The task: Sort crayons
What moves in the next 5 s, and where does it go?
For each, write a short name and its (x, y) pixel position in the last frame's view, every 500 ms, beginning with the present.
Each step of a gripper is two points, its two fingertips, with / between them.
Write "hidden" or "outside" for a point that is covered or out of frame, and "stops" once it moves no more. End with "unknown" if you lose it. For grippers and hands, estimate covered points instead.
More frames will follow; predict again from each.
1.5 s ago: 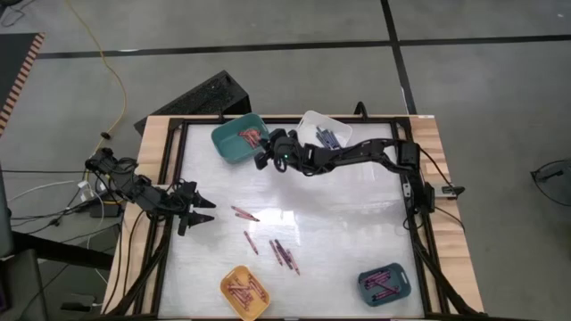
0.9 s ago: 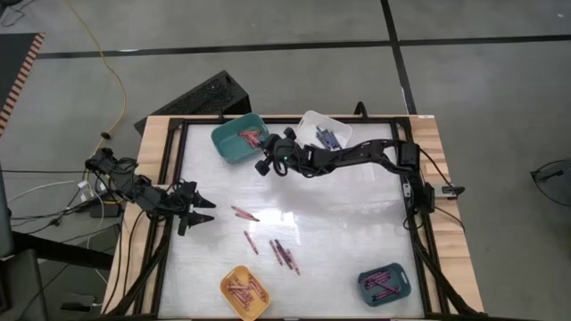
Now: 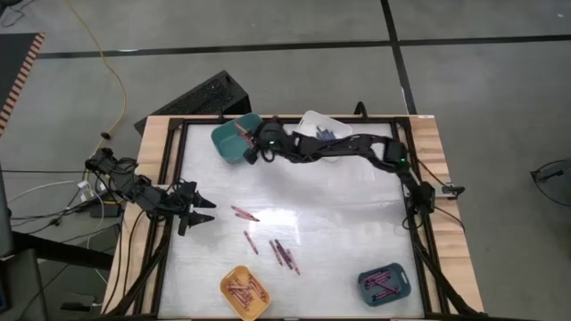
robot's right gripper: (247, 132)/(248, 131) (248, 137)/(248, 137) (255, 140)/(257, 138) (251, 145)/(253, 142) (244, 180)/(244, 177) (234, 205)/(234, 201) (232, 206)/(232, 202) (237, 209)/(238, 206) (229, 206)/(229, 202) (238, 202)/(238, 199) (245, 201)/(246, 198)

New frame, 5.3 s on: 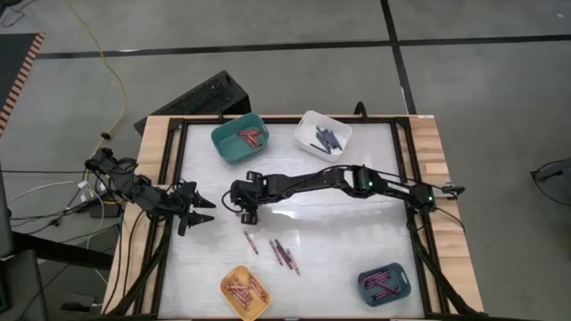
robot's right gripper: (246, 201)/(246, 198) (244, 200)/(244, 200) (236, 196)/(236, 195) (231, 173)/(231, 173) (234, 159)/(234, 158) (240, 137)/(240, 137) (247, 128)/(248, 128) (255, 127)/(255, 126) (255, 127)/(256, 127) (258, 131)/(259, 130) (260, 133)/(261, 132)

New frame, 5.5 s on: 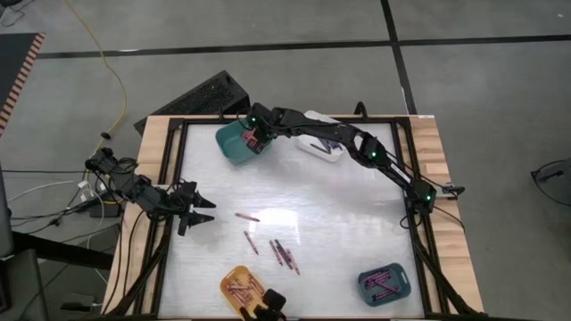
robot's right gripper: (258, 135)/(261, 131) (265, 114)/(268, 109) (301, 143)/(303, 137) (302, 182)/(302, 175) (302, 196)/(302, 189) (301, 194)/(301, 186) (301, 196)/(301, 189) (296, 200)/(295, 193) (274, 219)/(273, 212) (243, 245)/(243, 238) (237, 246)/(238, 240)

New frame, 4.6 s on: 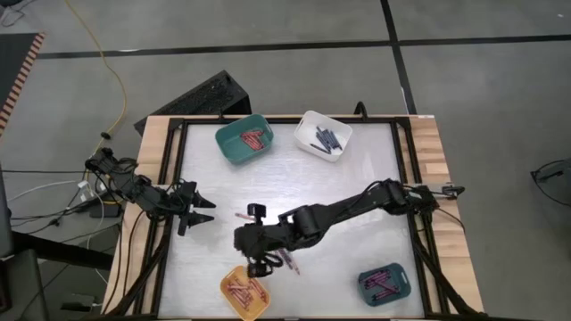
robot's right gripper: (237, 244)/(237, 237) (240, 244)/(241, 238) (259, 209)/(261, 204) (264, 210)/(265, 204) (276, 224)/(276, 218) (279, 208)/(279, 203) (278, 209)/(278, 204) (279, 213)/(279, 208) (271, 225)/(272, 219) (255, 232)/(255, 226) (255, 232)/(256, 226)

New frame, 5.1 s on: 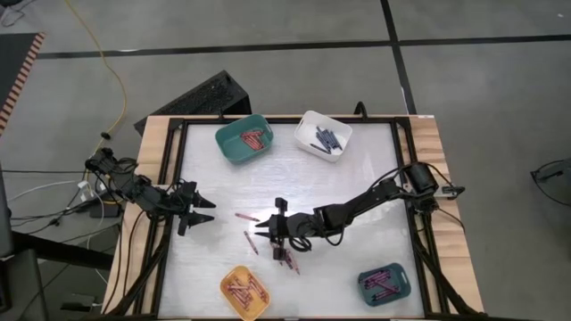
robot's right gripper: (255, 232)/(256, 226) (256, 232)/(256, 226) (256, 231)/(257, 225) (256, 231)/(257, 225) (258, 226)/(259, 220) (257, 223)/(258, 218) (267, 216)/(269, 210) (267, 217)/(269, 209) (267, 219)/(269, 211) (265, 223)/(266, 215) (261, 214)/(263, 206)

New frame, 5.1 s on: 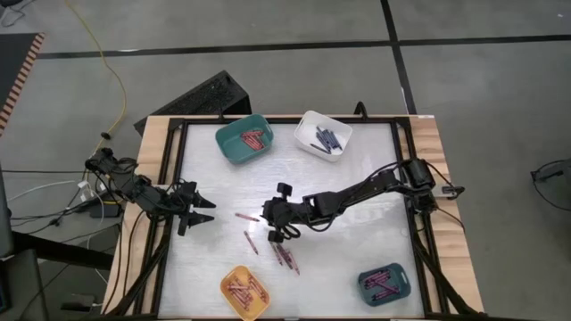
robot's right gripper: (261, 214)/(263, 206) (261, 217)/(263, 209) (258, 216)/(260, 208) (258, 214)/(260, 206) (255, 217)/(258, 209) (248, 217)/(251, 207) (250, 220)/(253, 208) (250, 221)/(254, 210) (255, 219)/(257, 212) (256, 216)/(256, 215) (253, 209)/(253, 208)

